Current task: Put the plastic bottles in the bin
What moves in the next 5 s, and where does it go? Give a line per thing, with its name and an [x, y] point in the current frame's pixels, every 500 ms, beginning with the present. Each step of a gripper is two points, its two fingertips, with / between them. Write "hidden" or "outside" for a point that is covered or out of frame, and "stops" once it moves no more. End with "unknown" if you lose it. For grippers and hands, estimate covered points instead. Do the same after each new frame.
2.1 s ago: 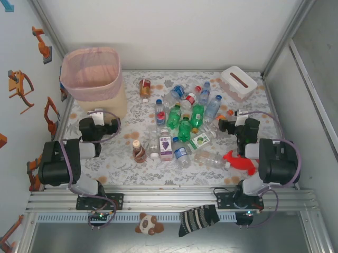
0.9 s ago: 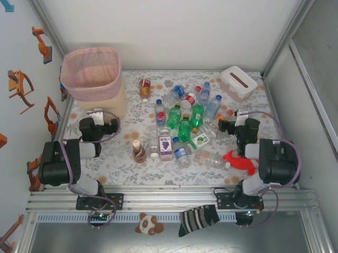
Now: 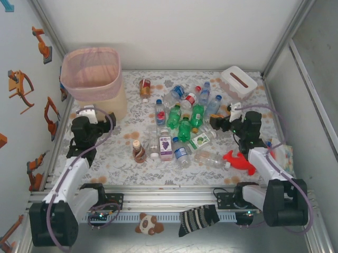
brown drink bottle with cream cap: [138, 152] [138, 152] [138, 152] [138, 152] [140, 146] [141, 140] [151, 129] [157, 124] [158, 125] [156, 117] [138, 81]
robot's left gripper: [92, 115]/[110, 114] [91, 112]/[111, 112] [92, 119]/[112, 120] [92, 119]/[111, 121] [91, 119]/[111, 121] [102, 116]/[120, 124] [134, 119]/[141, 137] [158, 124]/[159, 141] [159, 129]/[160, 143] [159, 125]/[160, 137] [136, 90]/[145, 97]
robot's right gripper: [211, 114]/[224, 109] [165, 130]/[170, 115] [137, 148]/[138, 133] [131, 148]/[131, 138] [131, 146]/[131, 140] [135, 132]/[136, 125] [144, 116]/[147, 110] [152, 115]/[155, 108] [154, 117]/[157, 110] [158, 120]/[165, 105] [175, 112]/[187, 100]

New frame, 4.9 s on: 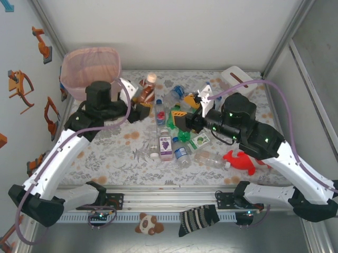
brown drink bottle with cream cap: [147, 90] [103, 47] [105, 58] [106, 69] [107, 76] hidden hidden hidden hidden hidden hidden
cream bin with pink liner: [95, 84] [95, 84] [95, 84] [95, 84] [95, 86] [95, 91] stops
robot's left gripper: [144, 98]/[151, 106] [103, 60]/[113, 62] [96, 65]/[106, 64] [101, 82]/[110, 82] [103, 96]/[112, 96] [105, 114]/[113, 113] [101, 106]/[114, 106] [96, 86]/[109, 85] [116, 69]/[130, 71] [139, 74]/[153, 77] [145, 83]/[159, 86]
robot's right gripper: [173, 112]/[184, 100] [180, 112]/[193, 101] [181, 112]/[193, 101] [180, 112]/[193, 102] [179, 113]/[192, 103] [176, 116]/[189, 106] [176, 116]/[189, 106] [179, 115]/[191, 105] [181, 115]/[194, 105] [182, 116]/[195, 106] [185, 117]/[197, 107]

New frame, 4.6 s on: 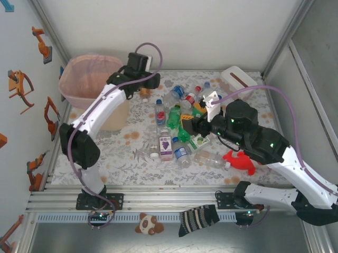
bottle with gold and red label: [145, 90] hidden hidden hidden hidden hidden hidden hidden [151, 57] [128, 63] [96, 73]
robot's left gripper: [143, 76]/[156, 79] [144, 82]/[158, 86] [142, 85]/[155, 88] [141, 89]/[153, 92] [140, 89]/[152, 92] [141, 90]/[152, 93] [142, 91]/[152, 93] [147, 82]/[157, 85] [152, 62]/[163, 65] [121, 57]/[134, 61] [87, 76]/[100, 79]
robot's right gripper: [182, 116]/[195, 106] [186, 117]/[198, 107] [188, 118]/[200, 109] [187, 118]/[200, 108] [187, 118]/[199, 109] [187, 118]/[199, 109] [187, 118]/[199, 109] [190, 118]/[202, 108] [193, 119]/[206, 111] [191, 119]/[204, 111] [185, 120]/[197, 111]

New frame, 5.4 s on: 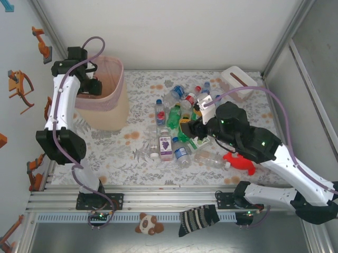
robot's left gripper: [85, 90]/[97, 92] [89, 99]/[101, 101] [93, 108]/[106, 109] [92, 101]/[108, 101] [86, 84]/[103, 83] [95, 74]/[114, 75] [132, 82]/[148, 87] [140, 110]/[154, 112] [149, 130]/[162, 131] [149, 137]/[161, 138] [149, 137]/[160, 138]

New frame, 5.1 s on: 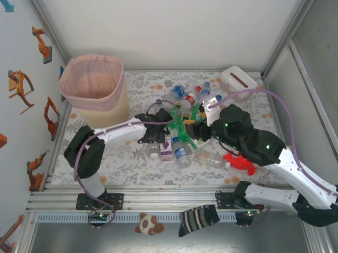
clear bottle with white cap: [153, 141] [153, 141] [153, 140] [150, 127] [134, 104] [109, 80] [101, 74] [104, 83] [109, 84] [112, 81] hidden
cream bin with pink liner: [95, 92] [95, 92] [95, 92] [95, 92] [95, 92] [95, 92] [95, 92] [96, 92] [97, 91] [100, 89] [101, 87]
robot's left gripper: [149, 138]/[160, 138] [150, 139]/[159, 139] [150, 139]/[158, 139] [150, 123]/[157, 123] [136, 100]/[144, 100] [104, 76]/[113, 76] [96, 67]/[104, 67] [104, 86]/[110, 87] [112, 89]/[117, 89] [113, 81]/[119, 79] [117, 96]/[123, 95]

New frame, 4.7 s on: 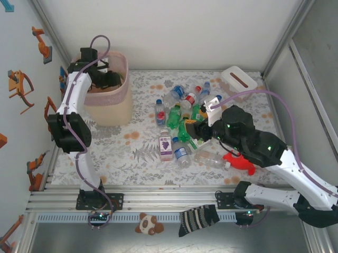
robot's left gripper: [114, 84]/[120, 83] [118, 101]/[124, 99] [115, 101]/[127, 98] [107, 83]/[120, 81] [100, 73]/[114, 70] [113, 76]/[129, 76] [140, 100]/[154, 101] [152, 109]/[165, 109] [155, 111]/[168, 110] [154, 113]/[165, 113] [155, 113]/[165, 113]
robot's right gripper: [187, 121]/[199, 113] [186, 121]/[198, 113] [186, 121]/[198, 113] [186, 122]/[198, 113] [186, 122]/[198, 113] [185, 122]/[198, 113] [185, 122]/[198, 113] [189, 123]/[201, 114] [193, 125]/[205, 116] stops

